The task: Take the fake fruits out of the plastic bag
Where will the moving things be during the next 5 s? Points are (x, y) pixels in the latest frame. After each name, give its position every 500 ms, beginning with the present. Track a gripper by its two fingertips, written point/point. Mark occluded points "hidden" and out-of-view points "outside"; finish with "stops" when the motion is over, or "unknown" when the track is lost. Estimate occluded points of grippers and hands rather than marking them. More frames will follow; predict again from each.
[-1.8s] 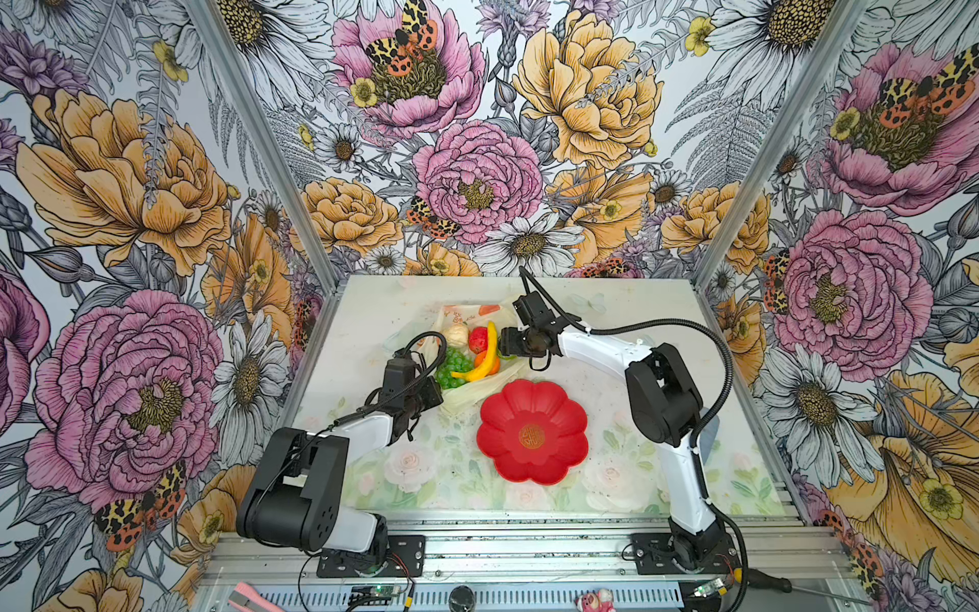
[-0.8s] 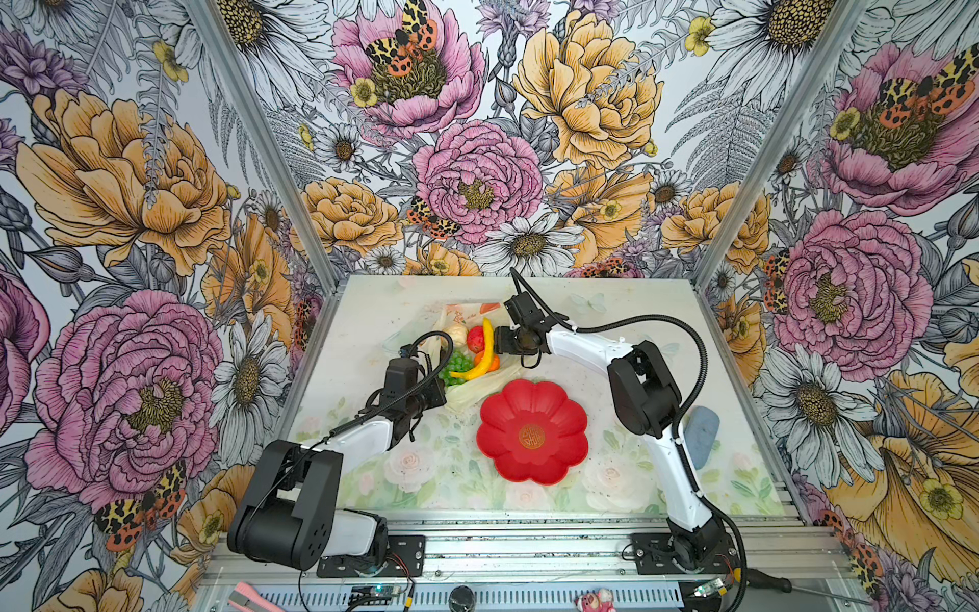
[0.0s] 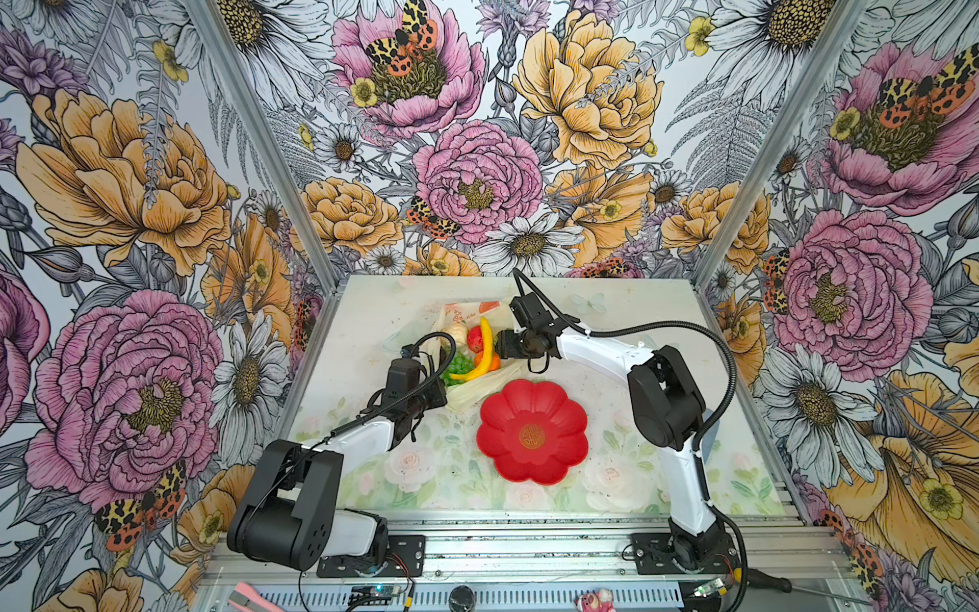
round green fruit: (505, 341) (516, 345) (542, 368) (548, 387) (549, 404) (551, 421) (551, 421) hidden hidden (551, 425) (554, 425)
right gripper: (497, 353)/(499, 332) (508, 359)/(511, 335) (537, 382)/(540, 356) (541, 401)/(549, 377) (541, 419)/(555, 397) (541, 436)/(560, 416) (535, 438)/(553, 418) (526, 441)/(545, 421) (516, 426)/(528, 403) (502, 390)/(497, 366) (477, 365)/(476, 339)

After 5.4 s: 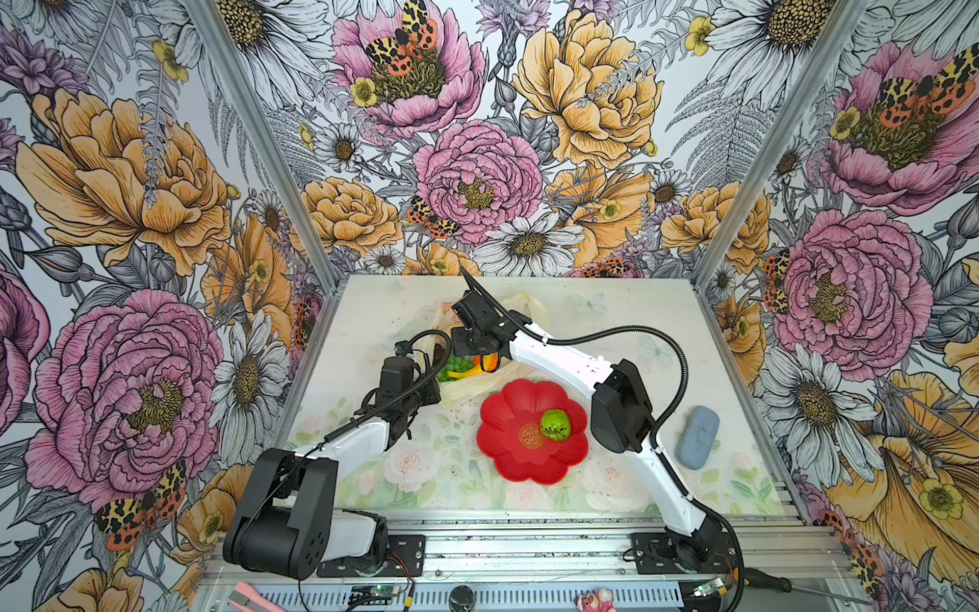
red apple: hidden (479, 340) (480, 341) (483, 340) (482, 340) (474, 345) (498, 379) (513, 409) (515, 422) stops
yellow banana: (483, 356) (499, 356) (503, 354) stops
right gripper: (456, 353)/(456, 330) (473, 341)/(474, 318) (468, 345)/(468, 322) (475, 337)/(481, 317) (473, 338)/(480, 318) (465, 347)/(468, 326) (493, 394)/(491, 370) (510, 425)/(504, 399) (511, 436)/(504, 409) (510, 438)/(502, 410) (506, 426)/(498, 397)

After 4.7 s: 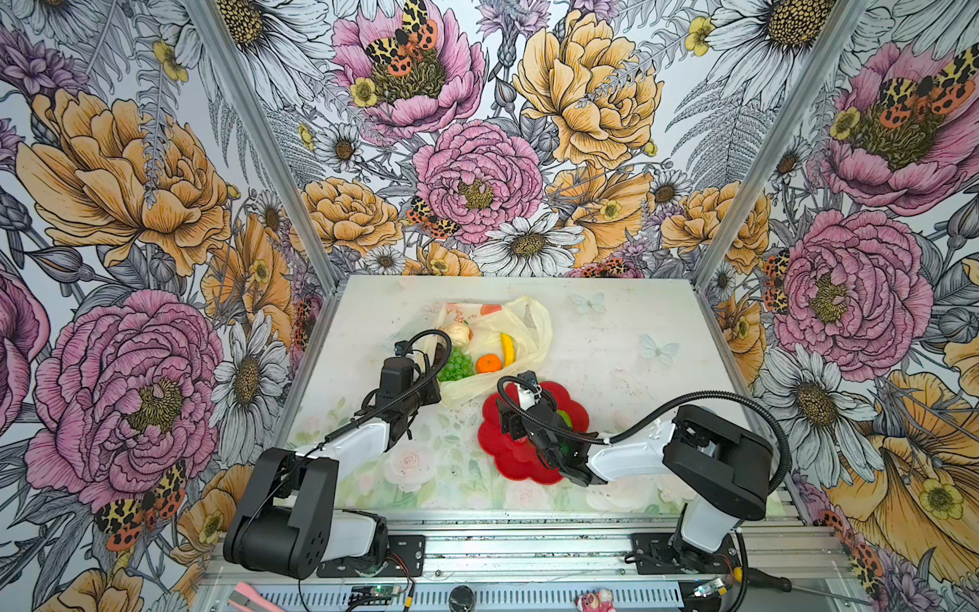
orange: (488, 364) (487, 366) (486, 367) hidden hidden hidden hidden hidden hidden (520, 392) hidden
right gripper: (509, 438)/(502, 409) (498, 408)/(491, 380) (481, 376)/(476, 350) (473, 377)/(471, 353) (477, 375)/(474, 353) (480, 371)/(477, 348) (481, 372)/(476, 350) (482, 377)/(477, 356) (486, 367)/(482, 342) (509, 394)/(508, 367) (524, 439)/(520, 412)

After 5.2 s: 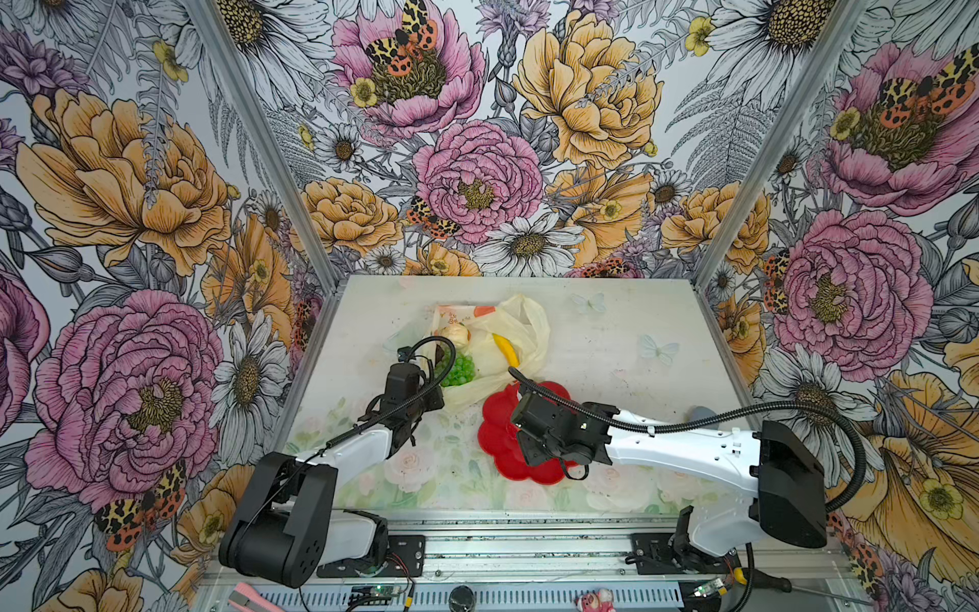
left gripper: (434, 389)/(441, 392) (434, 389)/(441, 392) (434, 389)/(441, 392) (434, 389)/(441, 392) (434, 389)/(441, 392) (428, 387)/(434, 390) (419, 385)/(426, 388) (415, 386)/(421, 389) (417, 392)/(423, 395) stops
right gripper: (528, 457)/(522, 431) (529, 460)/(526, 433) (529, 462)/(529, 435) (525, 463)/(525, 435) (522, 457)/(518, 428) (502, 427)/(496, 402) (477, 392)/(469, 371) (458, 368)/(449, 349) (449, 361)/(440, 342) stops

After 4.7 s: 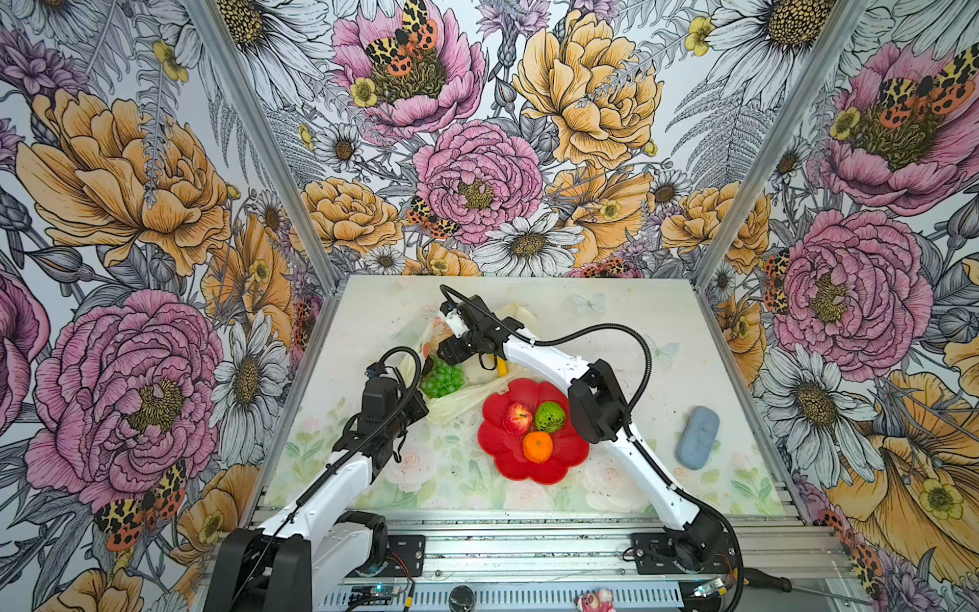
beige pear: (447, 341) (444, 343) (443, 344) (449, 346) (466, 350) (492, 360) (528, 392) (555, 421) (560, 431) (560, 438) (552, 439)
right gripper: (447, 363)/(438, 344) (441, 363)/(431, 344) (443, 363)/(436, 344) (452, 363)/(450, 343) (468, 367)/(473, 346) (491, 377)/(505, 360) (526, 410)/(543, 395) (553, 439)/(572, 426) (557, 448)/(577, 435) stops

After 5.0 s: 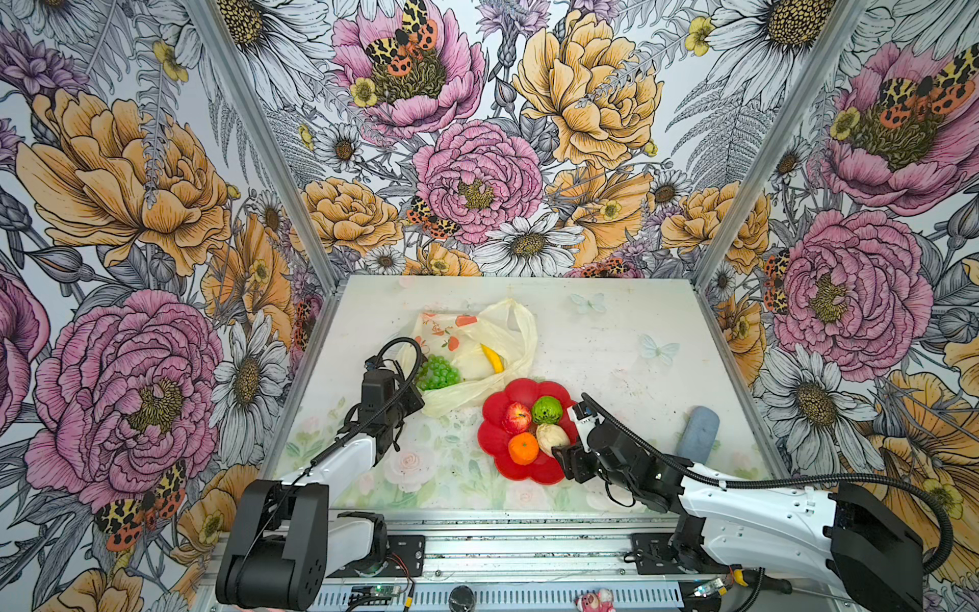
left gripper: (413, 389)/(419, 392) (408, 387)/(422, 393) (404, 376)/(425, 375) (410, 373)/(425, 367) (402, 370)/(413, 362) (402, 378)/(409, 373) (393, 387)/(399, 384) (398, 385)/(404, 382) (402, 384)/(408, 381) (404, 388)/(410, 385) (407, 395)/(413, 392)
right gripper: (554, 454)/(574, 438) (543, 436)/(555, 416) (517, 419)/(522, 401) (502, 419)/(503, 399) (458, 391)/(455, 370) (446, 382)/(441, 361) (430, 389)/(426, 367) (427, 383)/(422, 362) (424, 378)/(419, 356) stops

